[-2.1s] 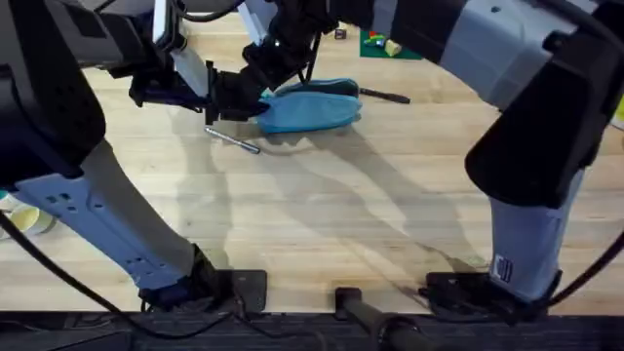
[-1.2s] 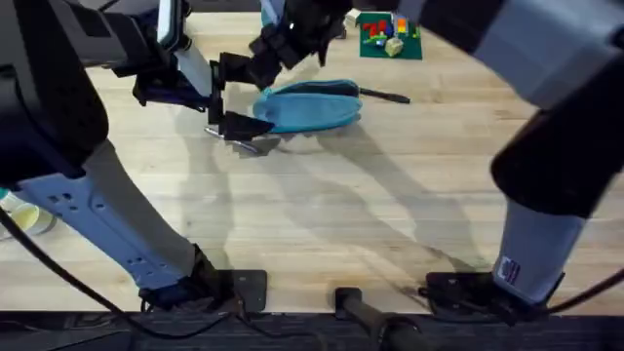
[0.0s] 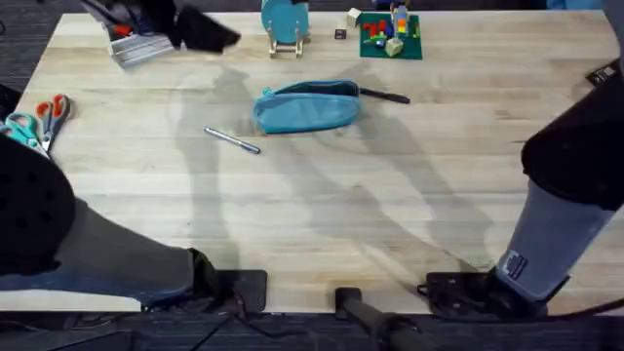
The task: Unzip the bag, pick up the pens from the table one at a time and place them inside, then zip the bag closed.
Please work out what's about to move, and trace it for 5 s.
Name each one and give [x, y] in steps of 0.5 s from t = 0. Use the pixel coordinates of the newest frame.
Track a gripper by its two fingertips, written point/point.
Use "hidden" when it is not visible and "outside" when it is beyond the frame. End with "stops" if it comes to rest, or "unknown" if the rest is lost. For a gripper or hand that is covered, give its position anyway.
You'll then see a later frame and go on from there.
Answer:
robot's left gripper: outside/[240, 30] outside/[255, 8] [209, 34]/[260, 46] [199, 44]/[256, 61] [199, 71]/[255, 87] [203, 82]/[257, 97] stops
robot's right gripper: outside outside outside [359, 14]/outside [359, 51]/[402, 29] [380, 64]/[380, 64] [362, 78]/[362, 78] [341, 85]/[341, 85] [335, 105]/[335, 105] [331, 123]/[334, 97] [329, 122]/[334, 95]

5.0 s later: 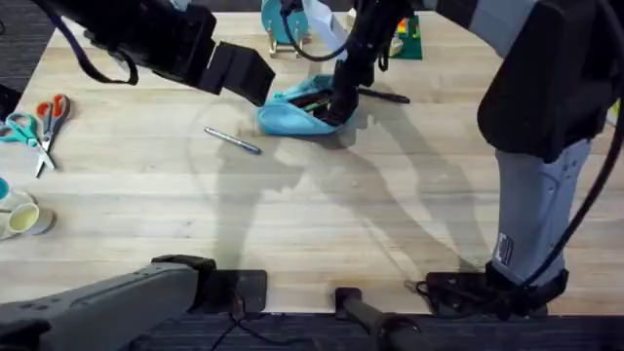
robot's left gripper: [204, 82]/[258, 97] [204, 82]/[258, 97] [203, 83]/[257, 96] [200, 88]/[255, 101] [198, 90]/[253, 103] [180, 96]/[241, 100] [151, 115]/[205, 76] [163, 127]/[198, 83] [184, 140]/[214, 104] [220, 158]/[243, 128] [235, 141]/[236, 140]
robot's right gripper: [329, 122]/[334, 95] [342, 82]/[353, 50] [389, 35]/[417, 12] [399, 17]/outside [413, 61]/[450, 33] [429, 67]/[472, 34] stops

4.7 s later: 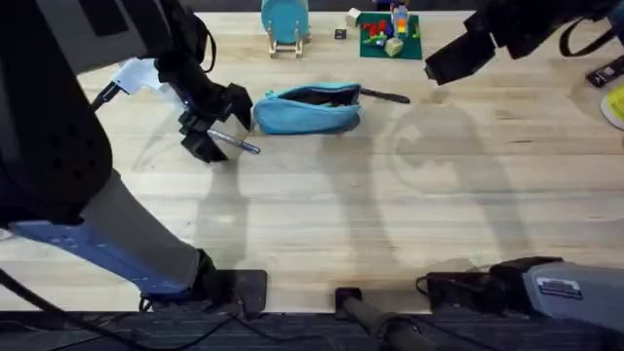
silver pen: [232, 140] [233, 139] [217, 139] [192, 86] [195, 58] [247, 42] [296, 30] [321, 42] [320, 65] [320, 85] [319, 92]
robot's left gripper: [225, 155]/[244, 129] [235, 140]/[235, 140] [220, 141]/[220, 141] [187, 82]/[187, 81] [197, 47]/[197, 47] [275, 28]/[275, 28] [299, 24]/[299, 24] [318, 51]/[318, 51] [320, 76]/[320, 76] [319, 88]/[319, 88] [317, 98]/[317, 99]

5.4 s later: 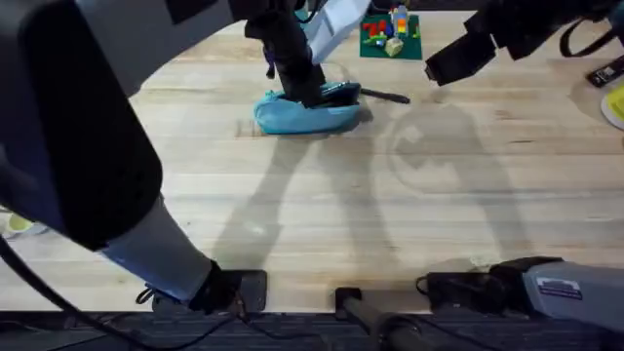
robot's left gripper: [315, 99]/[315, 99] [307, 80]/[321, 116] [308, 70]/[323, 107] outside/[331, 43] outside/[318, 29] outside/[268, 21] [203, 38]/[249, 82] [196, 72]/[243, 110] [194, 79]/[238, 111] [216, 88]/[246, 111] [216, 87]/[240, 105]
robot's right gripper: [430, 68]/[473, 35] [430, 68]/[473, 35] [430, 68]/[473, 35] [430, 68]/[473, 35] [430, 68]/[473, 34] [430, 68]/[473, 35] [430, 69]/[473, 36] [427, 46]/[473, 10] [409, 50]/[449, 21] [389, 57]/[425, 27] [375, 83]/[394, 56]

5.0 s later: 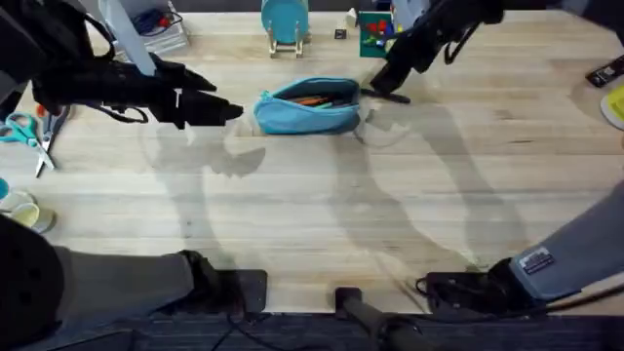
black pen: [383, 96] [383, 96] [382, 97] [387, 95] [402, 85] [409, 76] [382, 70] [348, 82] [330, 89] [320, 95] hidden
robot's right gripper: [375, 83]/[394, 56] [371, 104]/[381, 82] [371, 106]/[378, 91] [374, 95]/[375, 95] [392, 90]/[392, 90] [404, 69]/[404, 69] [373, 69]/[373, 69] [345, 80]/[345, 80] [326, 88]/[326, 88] [320, 93]/[320, 93] [316, 95]/[316, 95]

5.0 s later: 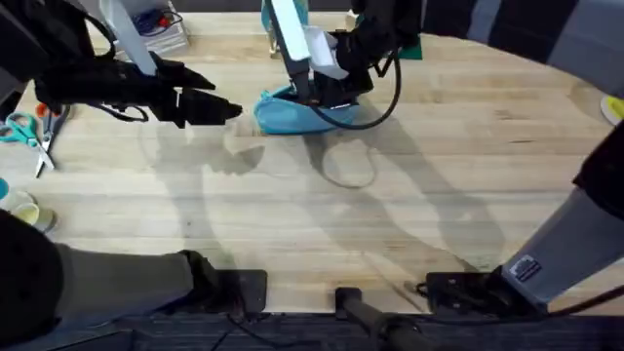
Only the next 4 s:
robot's right gripper: [316, 95]/[316, 95] [322, 117]/[309, 74] [315, 93]/[313, 45] [316, 75]/[344, 38] [321, 87]/[357, 62] [289, 63]/[329, 34] [262, 68]/[300, 38] [252, 80]/[289, 54] [248, 101]/[281, 76]

